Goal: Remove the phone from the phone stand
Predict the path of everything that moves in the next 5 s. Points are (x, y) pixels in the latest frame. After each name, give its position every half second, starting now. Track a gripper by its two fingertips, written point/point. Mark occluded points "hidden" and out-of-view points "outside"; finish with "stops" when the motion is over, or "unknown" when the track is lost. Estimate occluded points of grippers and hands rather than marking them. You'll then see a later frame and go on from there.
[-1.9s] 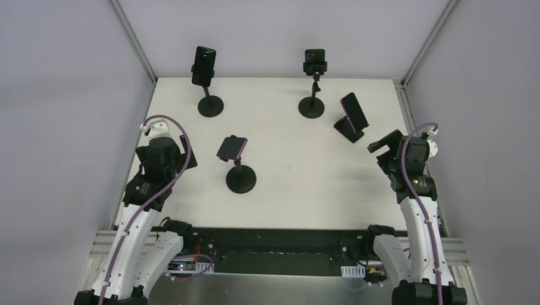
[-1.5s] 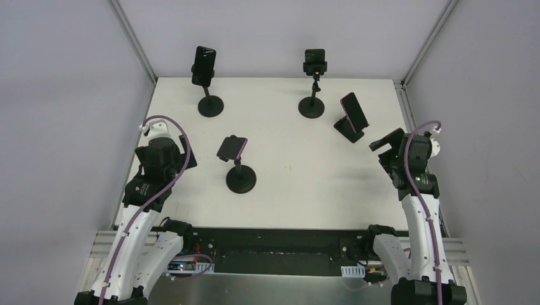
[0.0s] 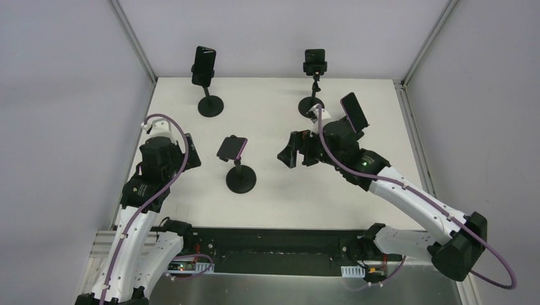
robot's right gripper: (278, 155)/(299, 150) (257, 154)/(275, 147) (253, 149)/(270, 141) (253, 164)/(266, 150) (236, 165)/(245, 148) (231, 158)/(237, 143) (227, 157)/(232, 144) (225, 155)/(227, 149) (230, 154)/(234, 149) (235, 158)/(238, 153) (239, 162)/(243, 158)

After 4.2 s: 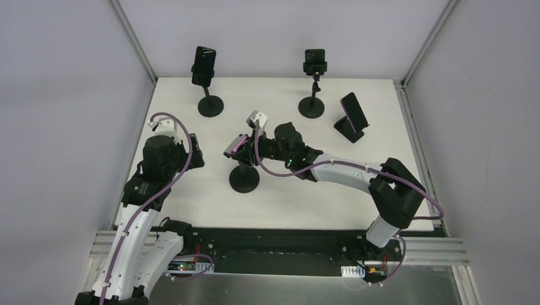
robot's left gripper: (174, 155)/(200, 151) (176, 155)/(203, 152) (177, 155)/(203, 152) (177, 154)/(203, 152) (175, 155)/(202, 152) (178, 152)/(205, 153) (196, 149)/(220, 156) stops
robot's right gripper: (232, 156)/(236, 150) (237, 161)/(241, 156) (239, 163)/(244, 158) (238, 168)/(248, 157) (251, 175)/(260, 158) (261, 177)/(271, 160) (239, 164)/(247, 150) (238, 162)/(245, 149) stops

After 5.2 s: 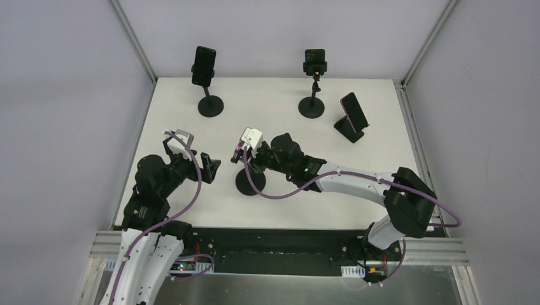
black round-base phone stand: (248, 172) (249, 173) (250, 174) (250, 175) (251, 176) (252, 177) (252, 177) (253, 178) stops
robot's left gripper: (196, 149)/(220, 159) (197, 150)/(220, 160) (222, 154)/(237, 176) (250, 159)/(257, 187) (262, 161)/(265, 191) (271, 160)/(271, 190) (273, 159)/(274, 189) (276, 162)/(275, 191) (277, 165)/(276, 194) (278, 168)/(277, 193) (279, 170)/(278, 191)
robot's right gripper: (239, 158)/(243, 151) (239, 159)/(242, 152) (258, 170)/(260, 163) (273, 182)/(274, 175) (276, 189)/(277, 182) (275, 190)/(276, 183) stops

